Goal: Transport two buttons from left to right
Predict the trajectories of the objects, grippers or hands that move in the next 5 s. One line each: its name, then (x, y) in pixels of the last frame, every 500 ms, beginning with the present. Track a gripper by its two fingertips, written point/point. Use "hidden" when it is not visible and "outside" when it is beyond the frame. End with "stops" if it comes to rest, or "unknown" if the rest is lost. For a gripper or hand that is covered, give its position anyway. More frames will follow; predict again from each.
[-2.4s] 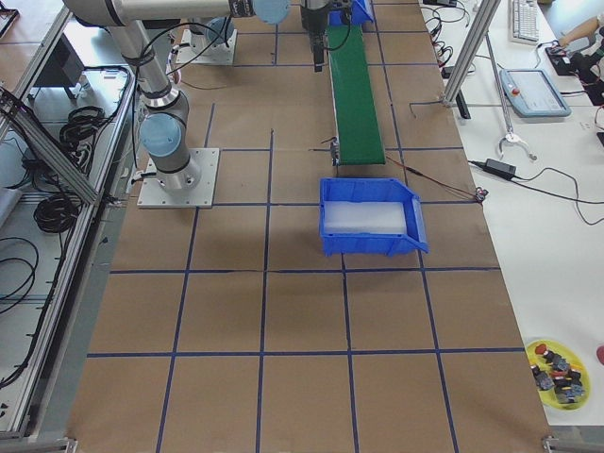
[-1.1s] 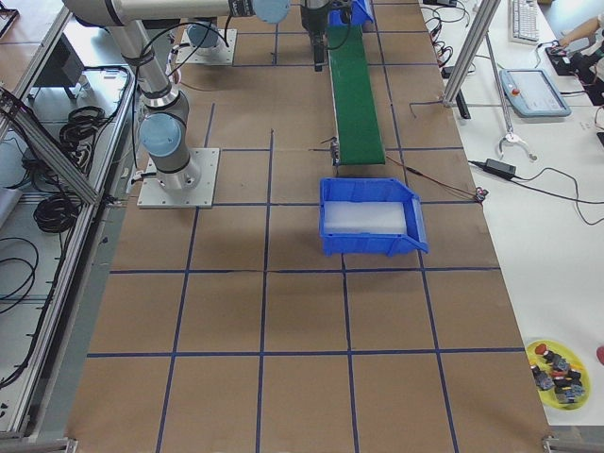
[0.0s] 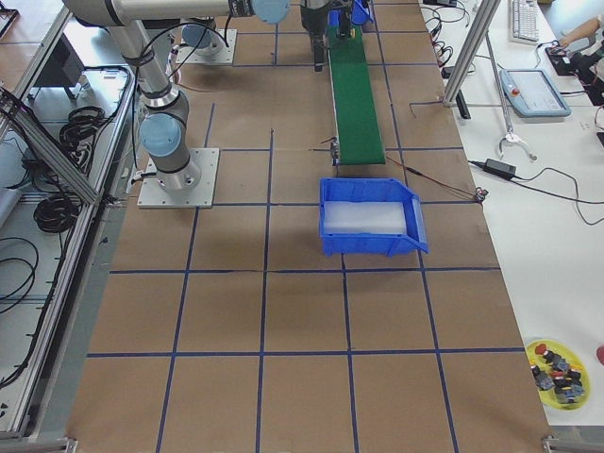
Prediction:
yellow-capped push button: (345, 34) (346, 37) (346, 40) (347, 43) (347, 47) (348, 50) (348, 54) (349, 58) (349, 61) (350, 64) (350, 68)
robot's left gripper: (341, 36)/(342, 41) (343, 33)/(344, 39) (346, 3)/(349, 14) outside outside outside outside outside outside/(335, 4) (335, 5)/(336, 14) (334, 8)/(336, 17)

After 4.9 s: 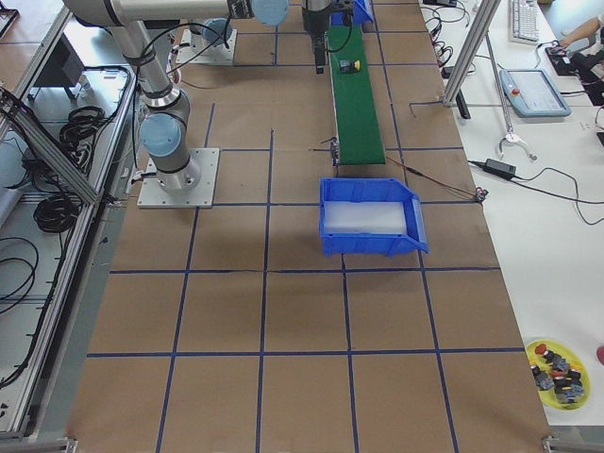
yellow-capped push button: (350, 67) (351, 70) (351, 74) (352, 78) (352, 82) (353, 86) (353, 90) (354, 93) (354, 97) (355, 102) (356, 106)
robot's left gripper: (334, 8)/(336, 16) (335, 10)/(336, 16) (338, 4)/(339, 8) outside outside outside (338, 2)/(339, 7) (340, 17)/(340, 22) (343, 30)/(344, 35) (346, 20)/(348, 31) (342, 2)/(344, 13)
robot's right gripper: (318, 55)/(320, 73) (318, 54)/(320, 73) (318, 54)/(321, 72) (320, 54)/(323, 72) (327, 64)/(330, 83) (327, 65)/(330, 84) (327, 65)/(330, 83) (328, 67)/(330, 86) (337, 74)/(341, 92) (355, 80)/(359, 98) (360, 92)/(363, 111)

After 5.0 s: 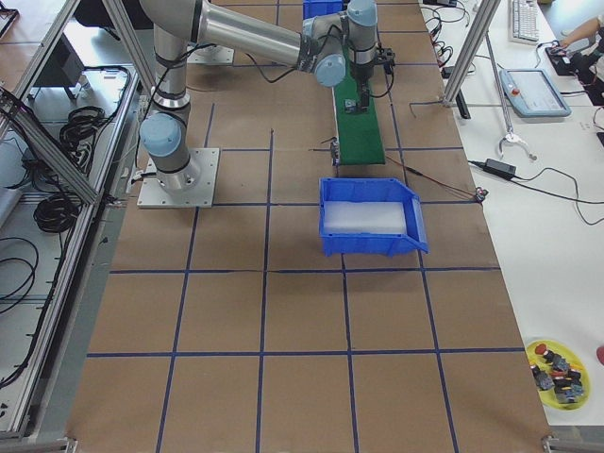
yellow-capped push button: (356, 107) (356, 111) (357, 115) (357, 119) (361, 120) (366, 121) (369, 136) (370, 158) (360, 182) (350, 206) (343, 220)
robot's left gripper: (341, 0)/(343, 12) outside outside stops
robot's right gripper: (360, 93)/(363, 111) (359, 95)/(362, 114) (360, 101)/(361, 120) (358, 108)/(359, 127) (356, 117)/(357, 130) (363, 121)/(364, 129) (368, 131)/(370, 140) (364, 168)/(368, 178) (355, 189)/(359, 199) (347, 209)/(350, 219) (342, 219)/(345, 229)

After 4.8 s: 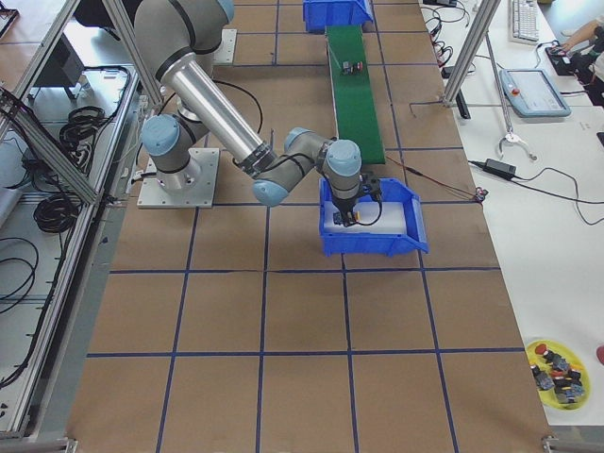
red-capped push button: (352, 67) (353, 71) (353, 75) (354, 78) hidden hidden hidden (357, 95) (357, 98) (358, 101) (358, 106)
robot's right gripper: (344, 215)/(347, 226) (340, 219)/(343, 230) (340, 218)/(344, 230) (347, 209)/(353, 229) (350, 175)/(355, 197) (346, 130)/(345, 155) (345, 95)/(341, 116) (339, 78)/(335, 96) (346, 83)/(343, 101) (350, 93)/(347, 111) (350, 94)/(347, 113)

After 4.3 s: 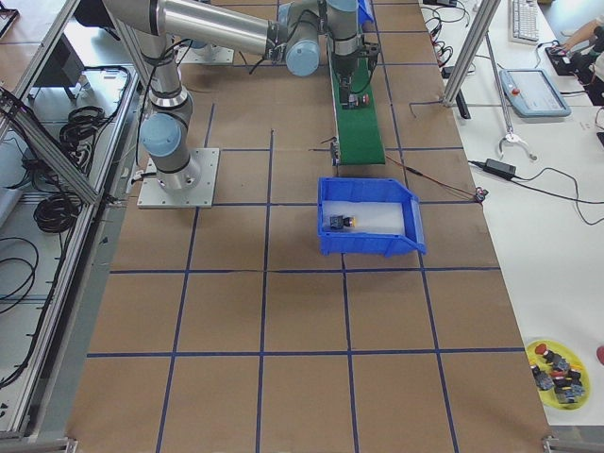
red-capped push button: (358, 100) (358, 104) (358, 108) (359, 113) (361, 117) (362, 122) (367, 122) (374, 120) (381, 118) (383, 142) (383, 168)
robot's right gripper: (349, 90)/(346, 108) (350, 94)/(348, 112) (350, 94)/(347, 114) (356, 100)/(354, 119) (359, 104)/(358, 123) (357, 112)/(355, 130) (356, 119)/(355, 132) (360, 122)/(360, 130) (372, 117)/(373, 125) (382, 147)/(386, 157) (377, 180)/(382, 191)

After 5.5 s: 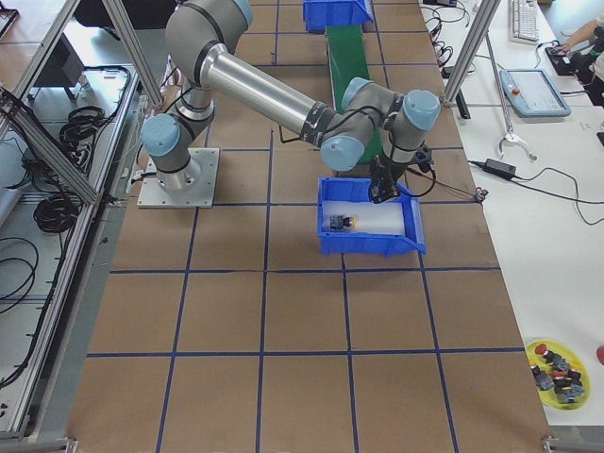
red-capped push button: (383, 193) (385, 205) (386, 214) (386, 218) stops
robot's right gripper: (371, 197)/(376, 208) (375, 209)/(380, 220) (376, 214)/(381, 224) (377, 216)/(381, 227) (375, 209)/(383, 230) (376, 196)/(386, 220) (369, 150)/(374, 173) (352, 82)/(352, 102) (334, 61)/(332, 80) stops

